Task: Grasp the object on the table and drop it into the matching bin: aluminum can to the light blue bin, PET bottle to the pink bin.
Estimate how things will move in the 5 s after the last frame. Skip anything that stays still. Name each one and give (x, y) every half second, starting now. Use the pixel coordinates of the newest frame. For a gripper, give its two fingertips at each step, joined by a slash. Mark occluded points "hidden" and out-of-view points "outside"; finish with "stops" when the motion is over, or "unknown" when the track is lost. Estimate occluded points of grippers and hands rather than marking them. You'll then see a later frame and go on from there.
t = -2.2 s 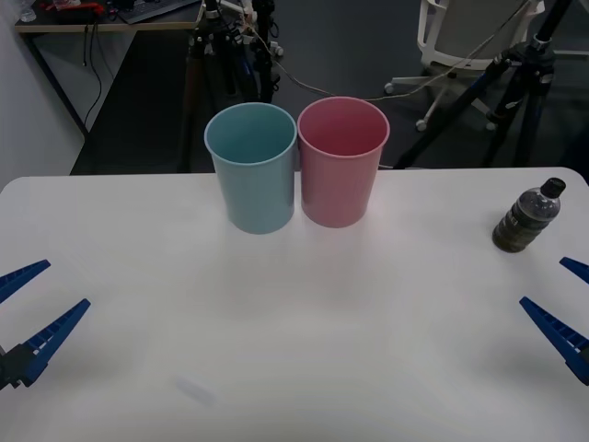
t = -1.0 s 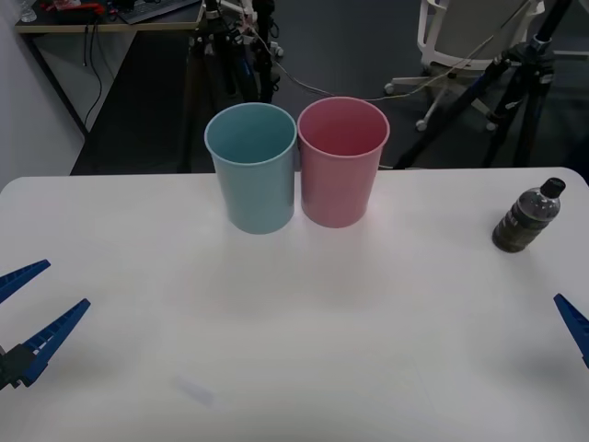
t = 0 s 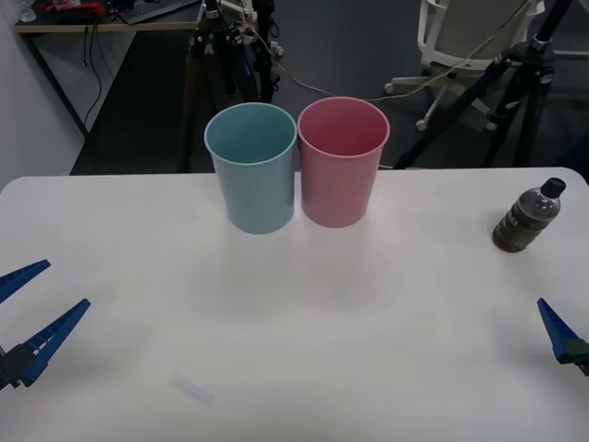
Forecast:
robot's right gripper: (545, 302)/outside (526, 277)/(577, 273) (516, 261)/(567, 258) (513, 243)/(565, 242) (508, 226)/(560, 227) (505, 214)/(556, 218) (501, 207)/(552, 211) (501, 208)/(554, 210) (498, 204)/(551, 206) (508, 205)/(537, 206) (522, 209)/(537, 209)

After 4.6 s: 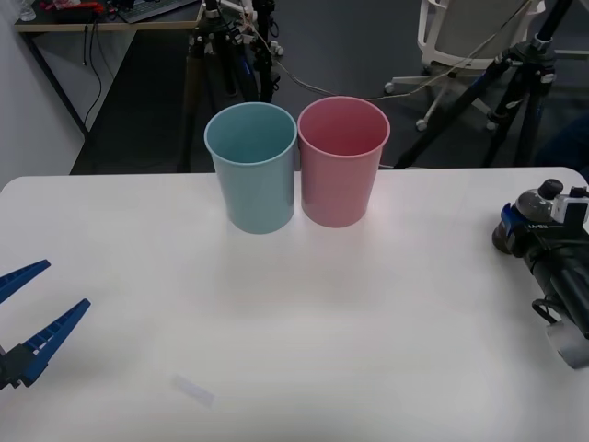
PET bottle with black cap: (526, 218) (537, 222) (551, 237) (556, 235) (553, 217) (527, 165) (468, 107) (407, 66) (377, 56) (360, 61) (346, 68)
robot's right gripper: (513, 206)/(534, 206) (525, 209)/(540, 209) (540, 224)/(556, 223) (548, 221)/(564, 219) (533, 207)/(549, 200) (504, 161)/(520, 152) (439, 103)/(453, 93) (381, 62)/(394, 54) (354, 52)/(367, 45) (340, 63)/(353, 56) (328, 66)/(340, 60)

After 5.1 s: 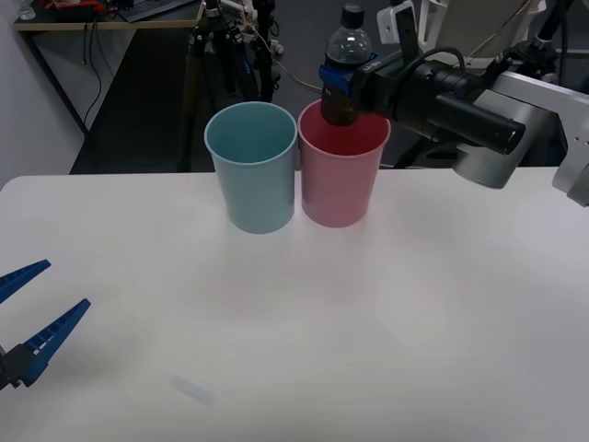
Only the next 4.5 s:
PET bottle with black cap: (345, 68) (337, 137) (333, 169) stops
robot's right gripper: (326, 66)/(339, 60) (311, 73)/(352, 52) (310, 71)/(355, 47) (321, 70)/(366, 48) (358, 78)/(403, 52) (411, 114)/(457, 83) (442, 169)/(484, 139) (457, 214)/(494, 182) (476, 247)/(516, 217) (475, 254)/(515, 224)

